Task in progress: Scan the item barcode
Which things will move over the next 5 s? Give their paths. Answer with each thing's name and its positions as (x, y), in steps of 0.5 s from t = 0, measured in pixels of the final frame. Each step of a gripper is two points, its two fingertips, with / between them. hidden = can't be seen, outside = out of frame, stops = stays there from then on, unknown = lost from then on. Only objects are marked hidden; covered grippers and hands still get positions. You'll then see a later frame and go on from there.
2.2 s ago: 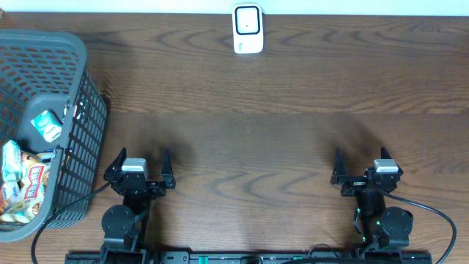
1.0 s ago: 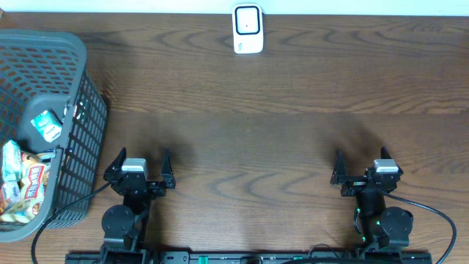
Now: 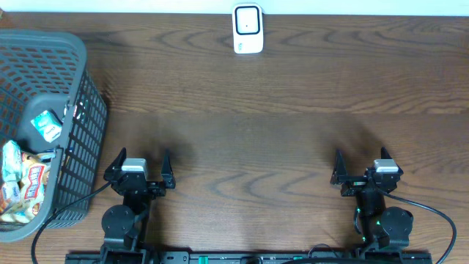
robot's left gripper: (127, 149)/(166, 151) (127, 149)/(166, 151) (127, 149)/(166, 151) (127, 149)/(166, 151) (128, 149)/(167, 151) (134, 137)/(171, 145) (113, 105)/(160, 120) (111, 50)/(161, 56) outside/(47, 48) outside/(10, 101) outside/(38, 138)

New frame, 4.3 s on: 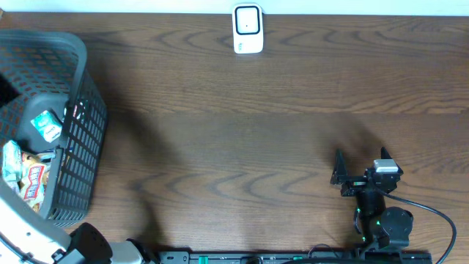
yellow-white snack bag: (26, 188) (26, 188) (26, 188) (26, 188) (26, 188) (26, 188) (26, 188) (27, 187) (26, 185) (25, 181) (7, 142)
orange tissue pack: (7, 197) hidden hidden hidden hidden hidden hidden hidden hidden hidden (21, 196)
robot's left gripper: outside/(4, 87) outside/(33, 129) outside/(38, 142) (23, 186)/(63, 169) (25, 188)/(64, 172) (25, 181)/(57, 168) (35, 177)/(70, 159) (26, 173)/(63, 157) (40, 184)/(60, 176) (37, 176)/(40, 174) outside

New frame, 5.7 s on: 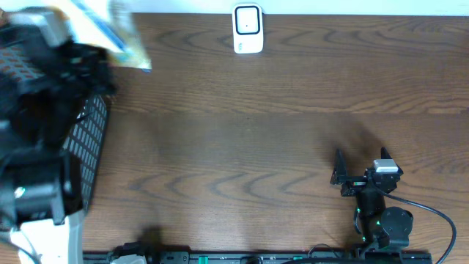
yellow-white snack bag: (106, 33) (237, 50) (273, 106) (282, 102) stops
robot's left gripper: (110, 22)/(113, 22) (237, 53)/(239, 53) (264, 89)/(282, 100) (259, 70)/(284, 85) (116, 38)/(157, 41) outside outside/(27, 143) (4, 152)/(38, 150) (8, 162)/(40, 161) (9, 164)/(42, 165) (6, 169)/(30, 168)

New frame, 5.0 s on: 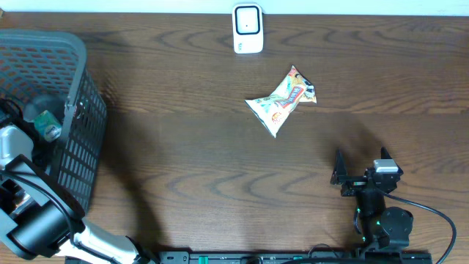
light blue wipes packet: hidden hidden hidden hidden (94, 33) (200, 58) (231, 97) (241, 106) stops
robot's left gripper: (6, 169)/(30, 168) (8, 172)/(21, 171) (15, 165)/(17, 165) (5, 88)/(7, 88) (111, 41)/(113, 41) (219, 74)/(221, 74) (224, 92)/(236, 95) (218, 80)/(234, 88) (75, 42)/(105, 43) outside/(5, 115) outside/(23, 161)

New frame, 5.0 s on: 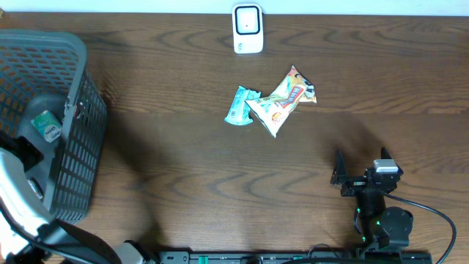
orange tissue pack: (21, 196) hidden hidden (19, 199) (16, 205) hidden (15, 59) (106, 60) (196, 62) (215, 95) (215, 95)
robot's left gripper: outside/(23, 161) (5, 195)/(42, 172) (11, 192)/(40, 174) (16, 198)/(35, 186) (23, 199)/(25, 198) (4, 175)/(5, 174) outside (156, 41)/(157, 40) (204, 77)/(205, 77) (204, 86)/(219, 87) (136, 40)/(164, 40)

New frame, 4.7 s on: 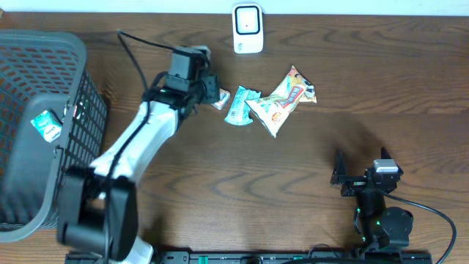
green tissue pack: (47, 125) hidden (47, 125) (47, 125) (47, 125) hidden hidden hidden (52, 48) (145, 70) (201, 83)
robot's left gripper: (197, 78)/(217, 80) (49, 42)/(88, 32) outside/(14, 91) (16, 130)/(48, 107) (30, 138)/(59, 117) (34, 139)/(57, 122) (43, 131)/(45, 129) outside (92, 44)/(96, 41) (198, 72)/(202, 72) (191, 90)/(209, 88)

